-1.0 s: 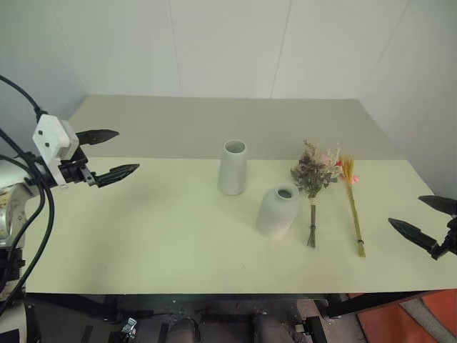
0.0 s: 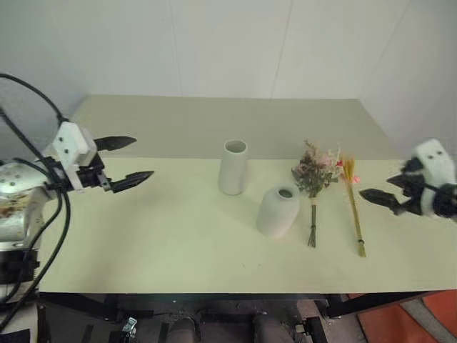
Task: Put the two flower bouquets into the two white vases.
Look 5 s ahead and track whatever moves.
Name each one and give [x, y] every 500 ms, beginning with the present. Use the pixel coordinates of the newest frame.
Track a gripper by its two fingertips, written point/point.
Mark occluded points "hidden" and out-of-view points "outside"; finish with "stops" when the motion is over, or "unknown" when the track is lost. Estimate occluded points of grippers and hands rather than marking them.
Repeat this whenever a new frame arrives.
yellow wheat bouquet with red and pink flowers: [352, 197] [352, 197] [365, 161] [398, 70] [343, 13] [272, 27] [246, 44] [236, 73] [226, 103] [213, 122] [212, 122]
left gripper: [137, 140]/[154, 171] [151, 147]/[167, 179] [157, 150]/[172, 181] [155, 149]/[171, 180] [152, 146]/[169, 179] [141, 154]/[159, 184] [136, 155]/[156, 185] [137, 155]/[157, 185] [140, 156]/[158, 186] [146, 159]/[164, 188] [155, 160]/[169, 192]
right gripper: [386, 180]/[358, 193] [358, 196]/[346, 201] [359, 172]/[356, 174] [386, 98]/[382, 99] [328, 28]/[325, 28] [262, 42]/[259, 43] [238, 62]/[235, 63] [266, 82]/[252, 87] [313, 105]/[291, 118] [347, 154]/[321, 166] [325, 191]/[305, 199]

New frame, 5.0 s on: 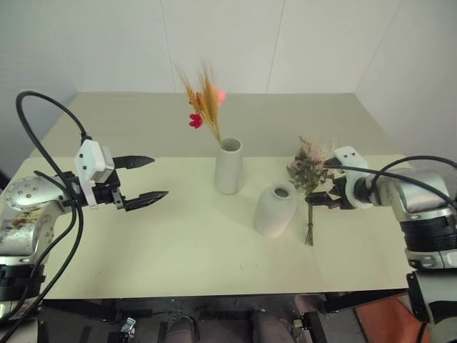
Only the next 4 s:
pink rose bouquet with greenery: [310, 182] [306, 184] [341, 121] [380, 44] [346, 64] [331, 89] [314, 112] [298, 135] [284, 154]
left gripper: [155, 160]/[169, 192] [151, 166]/[165, 198] [150, 163]/[164, 195] [149, 160]/[164, 192] [149, 163]/[164, 196] [149, 161]/[164, 194] [146, 163]/[161, 194] [143, 164]/[159, 195] [141, 164]/[157, 196]
right gripper: [325, 191]/[305, 199] [314, 197]/[311, 199] [332, 142]/[327, 143] [351, 76]/[345, 77] [318, 115]/[312, 116] [303, 141]/[297, 144] [348, 158]/[336, 170] [394, 175]/[375, 196] [430, 189]/[406, 217]

